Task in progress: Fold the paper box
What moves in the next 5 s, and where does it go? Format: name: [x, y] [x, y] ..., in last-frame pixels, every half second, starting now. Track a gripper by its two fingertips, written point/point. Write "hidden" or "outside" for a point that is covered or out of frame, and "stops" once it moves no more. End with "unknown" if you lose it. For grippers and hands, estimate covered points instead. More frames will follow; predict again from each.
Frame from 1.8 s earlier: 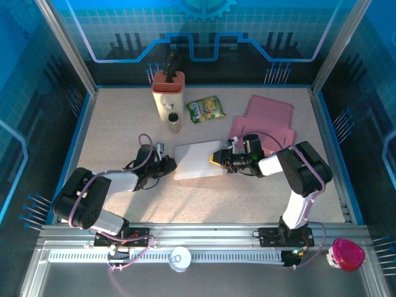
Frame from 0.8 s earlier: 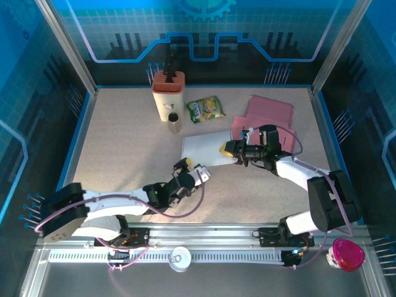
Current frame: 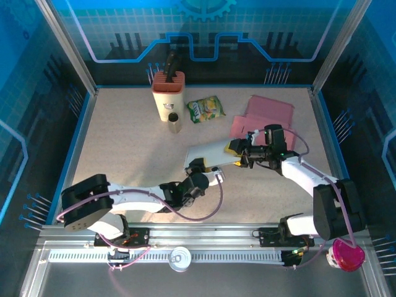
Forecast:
white paper box: [212, 155] [207, 167] [196, 175] stops
robot's left gripper: [204, 160]/[206, 165] [200, 167]/[204, 173] [191, 174]/[196, 180] [192, 174]/[195, 180] [193, 175]/[195, 181] [192, 176]/[194, 182] [193, 176]/[194, 181] [193, 176]/[194, 181] [192, 176]/[193, 180] [193, 175]/[194, 179] [193, 173]/[195, 177]
robot's right gripper: [225, 149]/[228, 157] [250, 138]/[258, 145] [236, 162]/[247, 165] [231, 154]/[240, 157] [227, 158]/[234, 154] [222, 164]/[227, 159] [222, 165]/[224, 163] [223, 163]/[223, 163] stops

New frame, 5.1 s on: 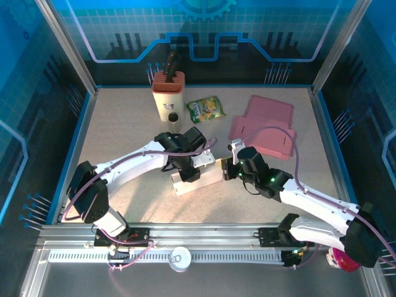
robot's left gripper: [193, 173]/[195, 177] [190, 160]/[197, 171] [168, 153]/[181, 163] [156, 172]/[167, 176] [159, 175]/[165, 177] [164, 175]/[167, 176] [166, 175]/[166, 175] [167, 175]/[167, 175] stops

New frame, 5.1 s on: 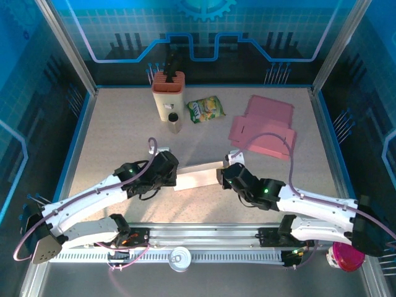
white paper box: [197, 176] [198, 177] [199, 177] [199, 177] [198, 176] [198, 176] [198, 175] [200, 176] [202, 176] [197, 175] [186, 174]
robot's left gripper: [171, 174]/[171, 174] [171, 176]/[171, 176] [171, 176]/[171, 176] [168, 177]/[175, 177] [160, 171]/[171, 168] [166, 173]/[172, 171] [171, 173]/[172, 172] [174, 174]/[174, 174] [176, 174]/[177, 174] [172, 178]/[178, 177] [162, 172]/[172, 171]
robot's right gripper: [220, 169]/[227, 168] [227, 161]/[237, 171] [220, 164]/[223, 176] [222, 165]/[223, 172] [220, 165]/[221, 169] [220, 165]/[221, 169] [221, 166]/[221, 169] [226, 167]/[230, 178] [220, 164]/[225, 180] [214, 168]/[217, 176] [196, 170]/[200, 177]

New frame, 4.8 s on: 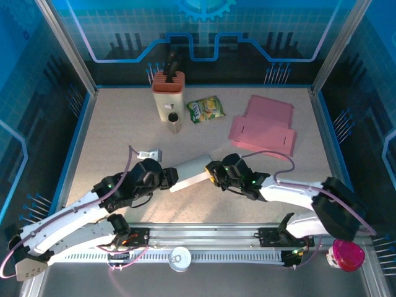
white paper box: [189, 173] [182, 176] [178, 178] [174, 178] [153, 177] [127, 177] stops
flat pink cardboard box blank: [264, 127] [264, 127] [264, 127] [264, 127] [264, 127] [264, 127] [264, 127] [248, 144] [238, 157] stops
robot's left gripper: [166, 174]/[175, 173] [161, 173]/[172, 172] [154, 179]/[165, 179] [155, 188]/[166, 187] [156, 187]/[165, 186] [159, 186]/[167, 185] [179, 184]/[187, 183] [186, 183]/[194, 183] [190, 191]/[199, 187] [199, 188]/[205, 182] [206, 183]/[208, 179]
robot's right gripper: [207, 168]/[210, 173] [196, 176]/[205, 187] [203, 173]/[216, 174] [196, 176]/[206, 175] [174, 178]/[179, 178] [158, 173]/[167, 174] [239, 131]/[246, 137] [234, 148]/[242, 153] [215, 174]/[223, 179] [230, 163]/[238, 168] [242, 163]/[250, 169]

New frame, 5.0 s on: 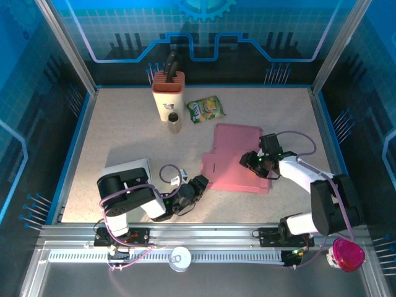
flat pink cardboard box blank: [238, 160] [236, 160] [236, 160] [236, 160] [236, 160] [237, 160] [237, 157] [238, 149] [239, 141] stops
robot's left gripper: [206, 183]/[208, 179] [205, 183]/[207, 180] [193, 156]/[202, 150] [197, 152]/[208, 154] [199, 157]/[209, 160] [202, 158]/[211, 161] [205, 160]/[208, 160] [207, 154]/[207, 154] [209, 143]/[209, 143] stops
robot's right gripper: [242, 163]/[250, 169] [241, 165]/[249, 171] [242, 163]/[250, 168] [242, 163]/[250, 167] [241, 163]/[250, 167] [241, 163]/[249, 167] [241, 163]/[249, 167] [243, 164]/[251, 169] [247, 166]/[255, 178] [250, 155]/[253, 165] [255, 151]/[256, 155]

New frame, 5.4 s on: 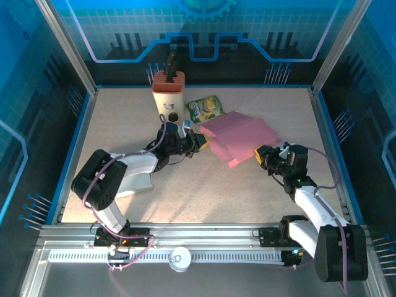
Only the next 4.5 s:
flat pink cardboard box blank: [239, 138] [245, 136] [258, 131] [253, 146] [244, 158] [238, 157] [237, 157] [236, 157] [235, 159] [234, 164]
robot's left gripper: [209, 141]/[209, 141] [209, 141]/[209, 141] [195, 144]/[201, 137] [183, 151]/[191, 146] [181, 158]/[188, 157] [189, 162]/[199, 164] [190, 157]/[201, 159] [192, 153]/[205, 156] [198, 155]/[207, 158] [174, 152]/[184, 153]
robot's right gripper: [256, 149]/[256, 152] [256, 146]/[256, 146] [265, 128]/[265, 128] [249, 128]/[249, 128] [234, 137]/[234, 137] [229, 136]/[229, 136] [228, 136]/[228, 136] [228, 138]/[228, 138] [227, 137]/[227, 137] [226, 143]/[226, 143]

